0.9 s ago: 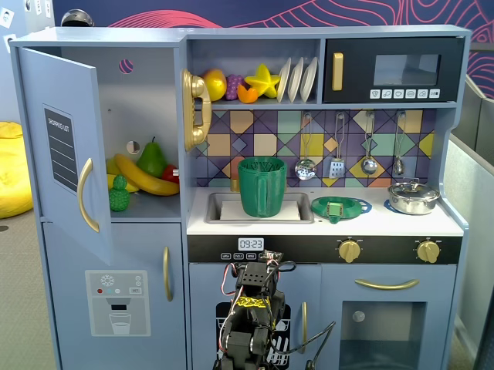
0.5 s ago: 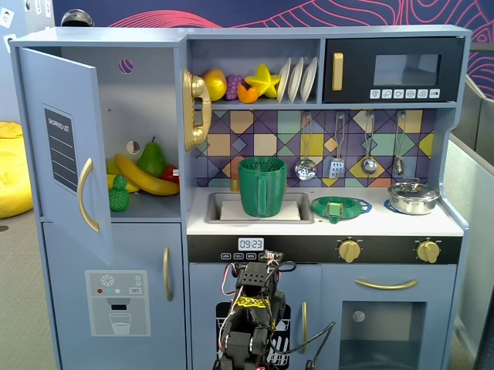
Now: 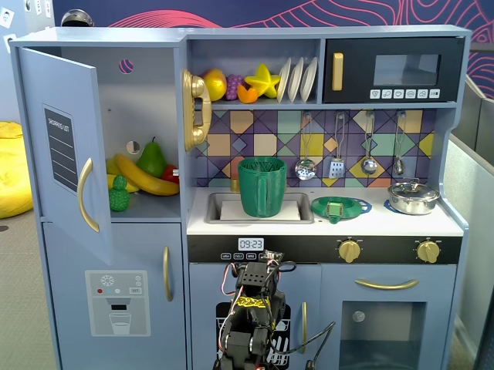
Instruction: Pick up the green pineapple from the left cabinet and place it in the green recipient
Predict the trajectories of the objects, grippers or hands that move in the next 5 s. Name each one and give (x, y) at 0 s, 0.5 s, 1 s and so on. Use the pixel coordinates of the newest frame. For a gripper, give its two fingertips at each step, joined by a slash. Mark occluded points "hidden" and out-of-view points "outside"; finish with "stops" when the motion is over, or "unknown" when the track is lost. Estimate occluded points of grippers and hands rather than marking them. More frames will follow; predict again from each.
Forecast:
green toy pineapple: (119, 194) (119, 194) (119, 194) (119, 194) (119, 194) (119, 194) (119, 194) (119, 194) (119, 194) (120, 193) (135, 185)
gripper: (273, 328)/(273, 328) (265, 327)/(264, 327) (218, 293)/(217, 294) (176, 214)/(169, 216) (159, 194)/(142, 199) (149, 186)/(132, 192) (139, 187)/(117, 193) (133, 184)/(112, 189) (129, 183)/(107, 189) (127, 184)/(120, 187) (134, 171)/(127, 175)

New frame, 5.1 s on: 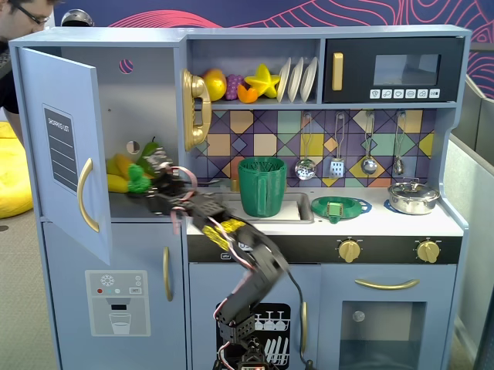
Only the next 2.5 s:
green toy pineapple: (138, 183) (210, 158) hidden hidden hidden hidden
gripper: (143, 170)/(137, 174) (217, 153)/(210, 155) (254, 135)/(247, 136) (273, 147)/(263, 148) (272, 146)/(255, 148) (261, 207)/(245, 208)

